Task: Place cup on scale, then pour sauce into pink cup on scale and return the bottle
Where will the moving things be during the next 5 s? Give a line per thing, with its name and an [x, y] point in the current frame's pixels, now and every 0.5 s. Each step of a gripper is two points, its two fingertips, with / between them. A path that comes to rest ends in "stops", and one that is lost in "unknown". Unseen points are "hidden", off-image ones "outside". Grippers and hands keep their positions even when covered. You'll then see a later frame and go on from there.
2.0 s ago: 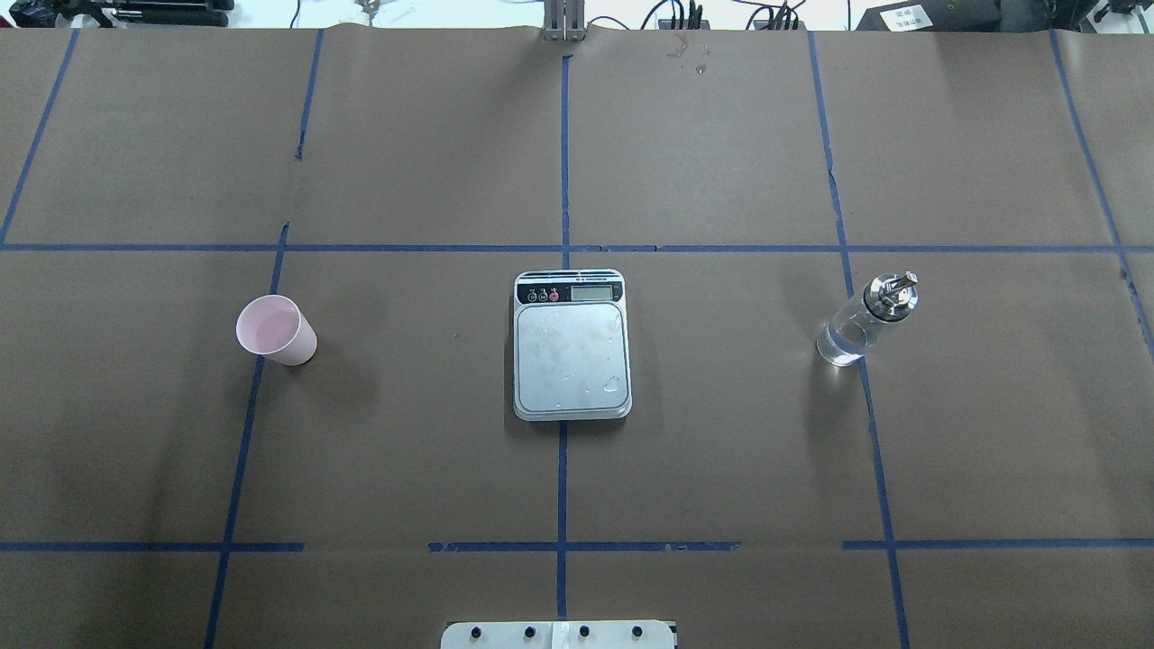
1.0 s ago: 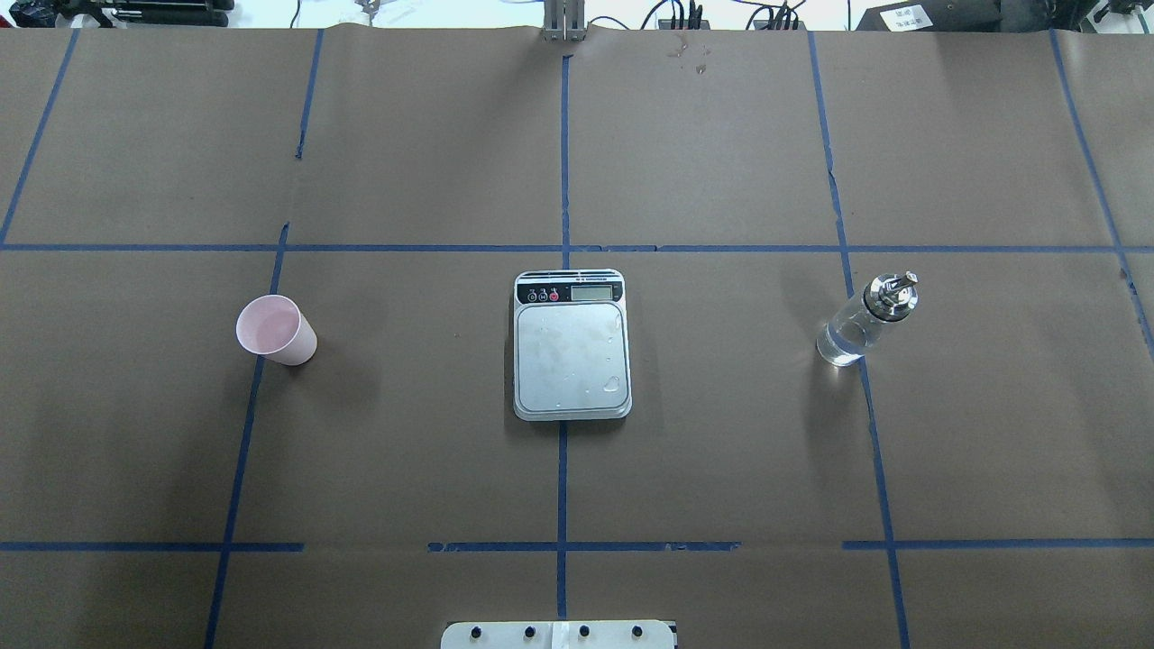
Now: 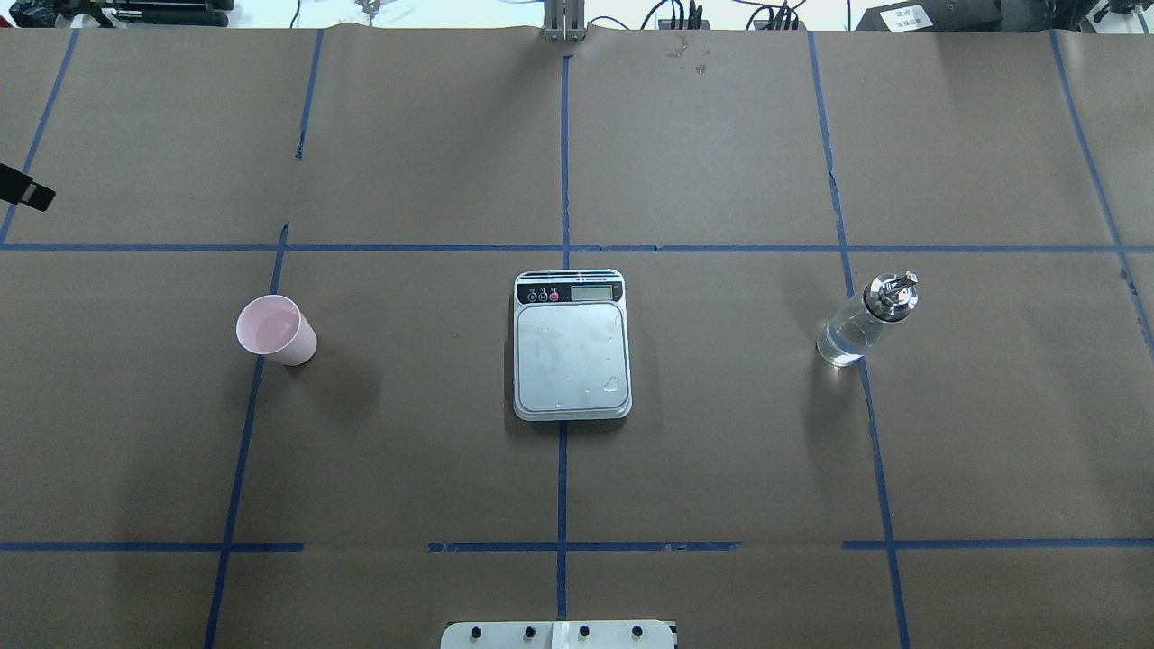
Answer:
pink cup: [278, 330] [278, 330] [278, 330] [278, 330] [278, 330] [278, 330] [278, 330] [280, 330] [290, 328] [379, 297] [502, 309]
robot's left gripper: outside/[58, 207] [95, 248]/[168, 259] [154, 305]/[230, 306] [175, 311]/[245, 313] [193, 320]/[262, 323] [214, 323]/[279, 327] [236, 327]/[268, 329] [250, 328]/[256, 329] [265, 327]/[268, 327] [343, 295]/[346, 295] [476, 312]/[478, 311]

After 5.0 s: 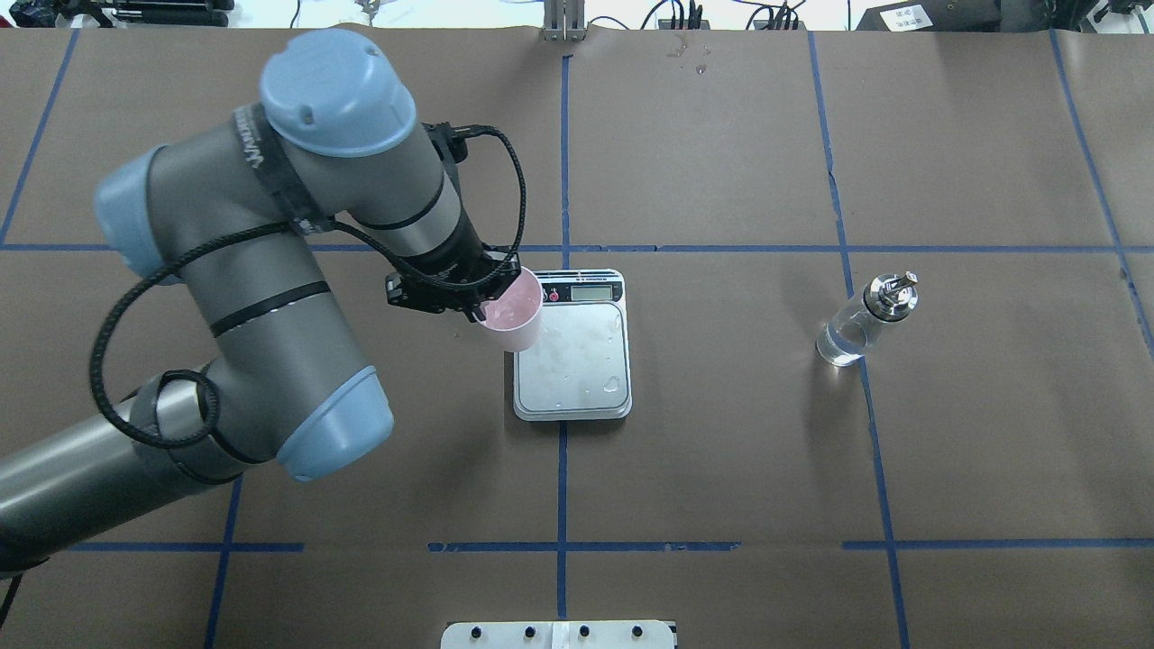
pink cup: [508, 310] [552, 328] [571, 339] stops
robot's left gripper: [481, 313]/[483, 313] [534, 328]/[536, 328] [540, 343]/[542, 342] [529, 345]/[554, 338] [501, 327]/[573, 308] [453, 284]/[534, 266] [372, 246]/[454, 233] [280, 205]/[365, 206] [207, 185]/[290, 197] [120, 178]/[201, 204] [43, 171]/[120, 209]
robot's right gripper: outside outside outside outside outside outside [1055, 361]/[1152, 361] [915, 382]/[1001, 383] [895, 390]/[972, 386] [888, 390]/[962, 384] [881, 378]/[955, 370]

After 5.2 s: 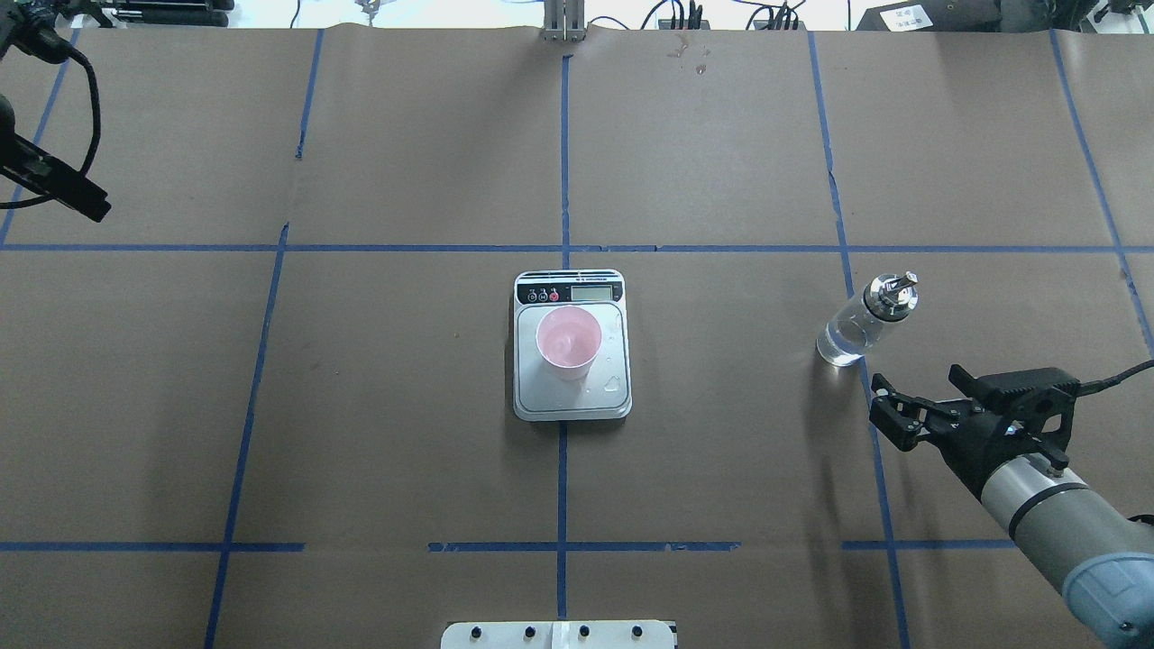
clear bottle with metal spout: [865, 321] [865, 321] [865, 321] [865, 320] [860, 318] [856, 315] [847, 297] [833, 258] [819, 226] [803, 228] [787, 231]
robot's left gripper: [21, 172]/[97, 212] outside/[45, 221] outside/[36, 217] outside/[30, 212] outside/[29, 209] outside/[27, 206] outside/[28, 203] outside/[24, 200] outside/[7, 197] outside outside
robot's right gripper: [876, 378]/[948, 369] [859, 378]/[928, 367] [847, 372]/[915, 359] [836, 348]/[905, 334] [826, 326]/[894, 314] [815, 314]/[876, 303] [818, 298]/[865, 290] [822, 260]/[873, 247] [781, 215]/[836, 198] [763, 221]/[815, 191] [758, 232]/[805, 196]

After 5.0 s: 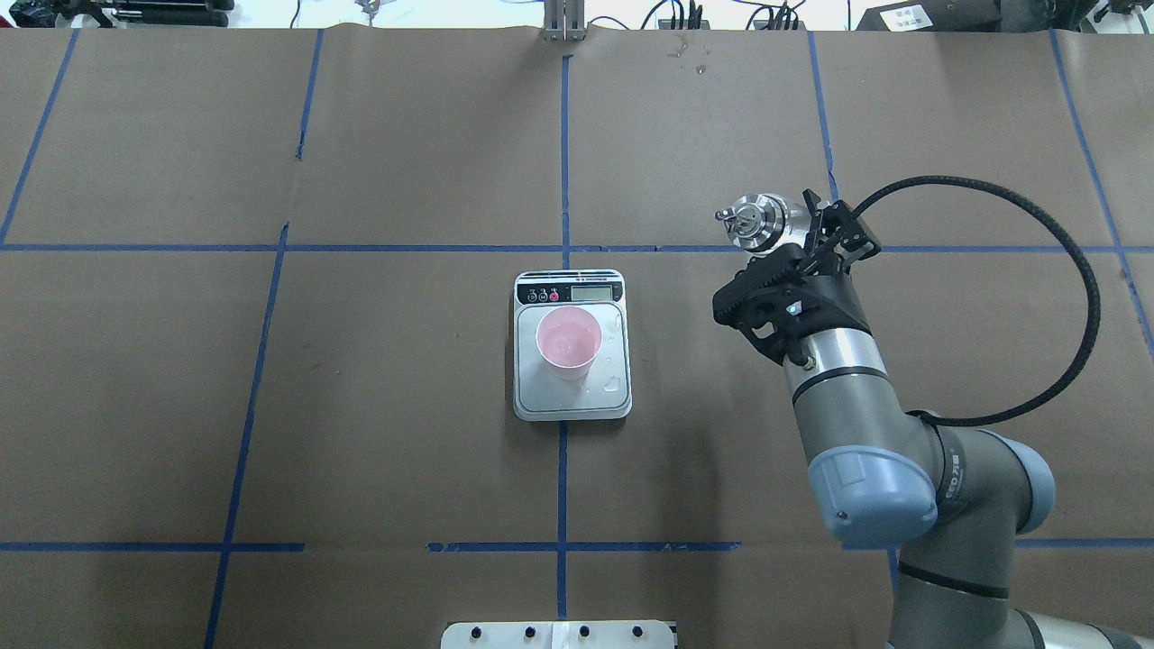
clear bottle with metal spout: [786, 231] [747, 270] [727, 281] [725, 275] [724, 269] [725, 264] [727, 257] [719, 241] [716, 235] stops
robot's right gripper: [758, 233]/[805, 197] [728, 268]/[768, 234] [708, 276]/[739, 244] [701, 270]/[722, 238] [708, 264]/[723, 232] [715, 259]/[725, 230] [711, 242]/[714, 213] [713, 236]/[710, 208] [713, 228]/[704, 202] [708, 221]/[698, 195] [703, 223]/[700, 195]

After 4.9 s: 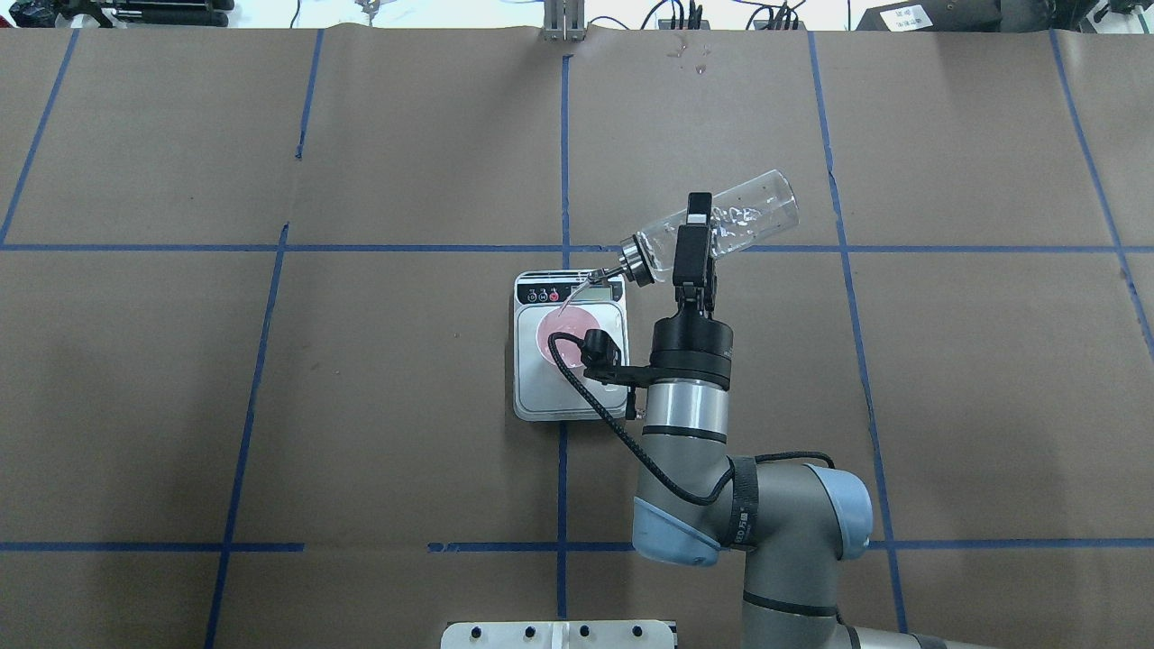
clear bottle with metal spout: [710, 229] [708, 236] [705, 245] [704, 248] [706, 248] [730, 246] [796, 236] [835, 242] [870, 262] [894, 267] [885, 274]
robot's right gripper: [704, 222]/[700, 194] [699, 230]/[703, 202] [695, 240]/[708, 212] [685, 241]/[710, 211] [689, 239]/[730, 211] [698, 231]/[752, 211] [777, 224]/[832, 214] [815, 239]/[866, 242] [854, 254]/[905, 258] [860, 252]/[911, 258] [851, 263]/[901, 268]

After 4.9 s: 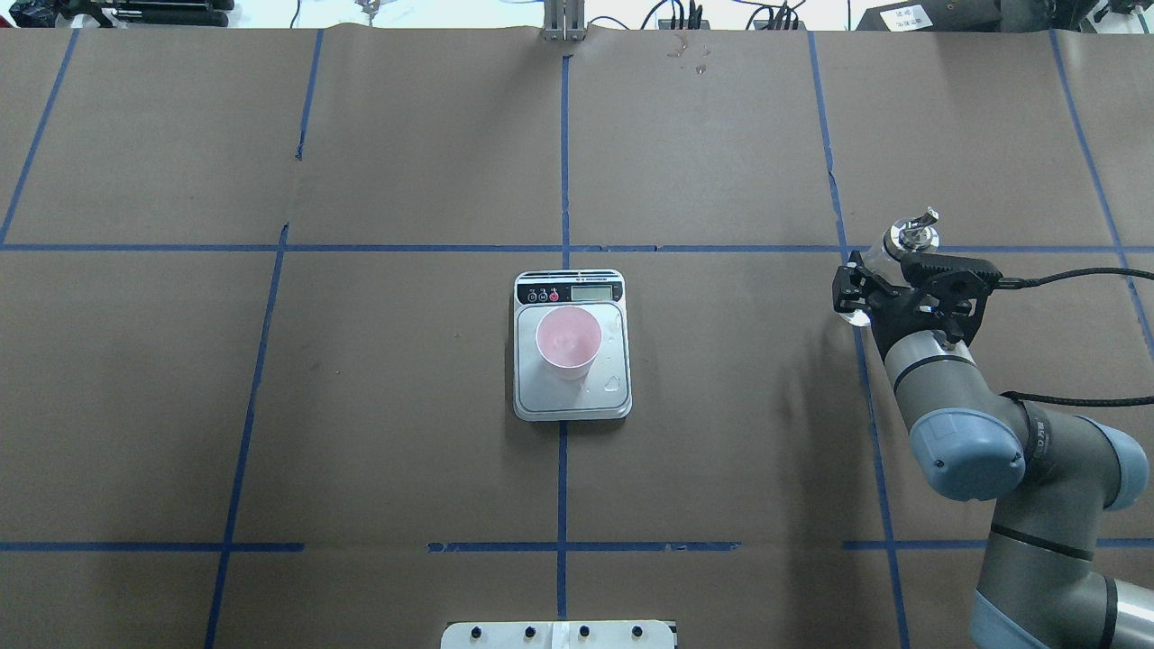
clear bottle with metal spout: [887, 272] [877, 282] [877, 286] [878, 289] [872, 294] stops
robot's right gripper: [852, 261]/[902, 266] [848, 269]/[898, 274] [850, 273]/[900, 277] [852, 276]/[901, 280] [845, 276]/[908, 281] [838, 281]/[909, 286] [826, 320]/[896, 324] [853, 372]/[926, 373] [886, 421]/[971, 422] [893, 369]/[994, 366] [997, 246]/[1104, 227]

